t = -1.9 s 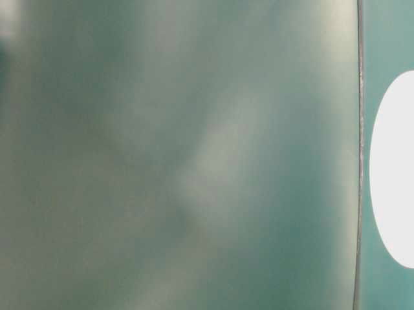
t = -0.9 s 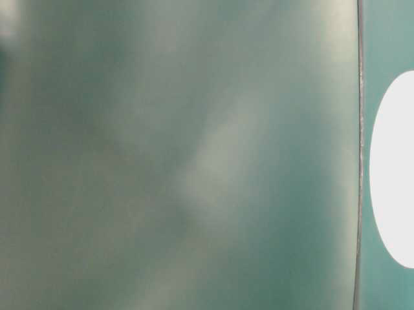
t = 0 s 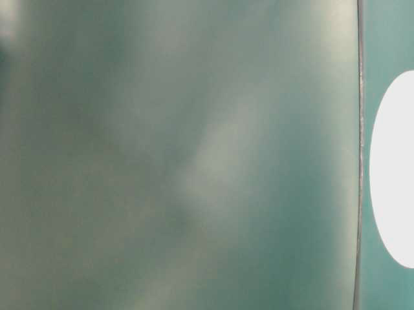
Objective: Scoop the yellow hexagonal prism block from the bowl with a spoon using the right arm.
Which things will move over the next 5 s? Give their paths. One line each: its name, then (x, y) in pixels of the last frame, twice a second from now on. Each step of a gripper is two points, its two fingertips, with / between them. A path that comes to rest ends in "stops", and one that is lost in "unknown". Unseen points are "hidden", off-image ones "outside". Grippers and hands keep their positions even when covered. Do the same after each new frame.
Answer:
robot's right gripper: outside outside outside outside outside outside outside outside outside outside (336, 18)/(331, 29)

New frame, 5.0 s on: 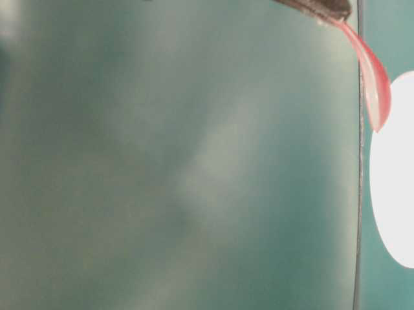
red plastic spoon: (354, 41) (379, 65) (391, 101) (402, 95) (390, 125) (360, 119) (354, 105) (374, 96) (395, 88) (397, 105) (392, 133)
robot's right gripper: (337, 15)/(331, 27) (358, 49)/(354, 56) (374, 86)/(367, 91) (388, 73)/(380, 80) (387, 102)/(379, 105) (333, 114)/(330, 117) (338, 51)/(338, 58) (336, 59)/(336, 62) (369, 67)/(366, 69) (385, 107)/(378, 105) (380, 136)/(374, 132)

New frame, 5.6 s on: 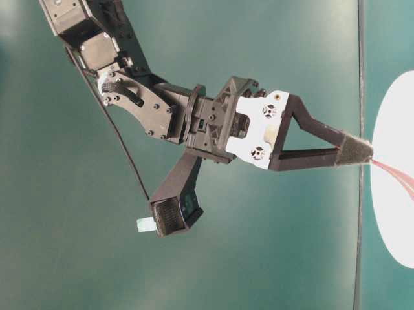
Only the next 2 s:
red plastic spoon: (386, 168) (353, 165) (265, 168) (197, 155) (160, 130)
yellow hexagonal prism block: hidden (395, 232) (286, 233) (206, 218) (166, 193)
robot's right gripper: (365, 162)/(360, 156) (329, 161)/(327, 156) (260, 160)/(264, 155) (161, 137)/(172, 137) (127, 103)/(142, 107)

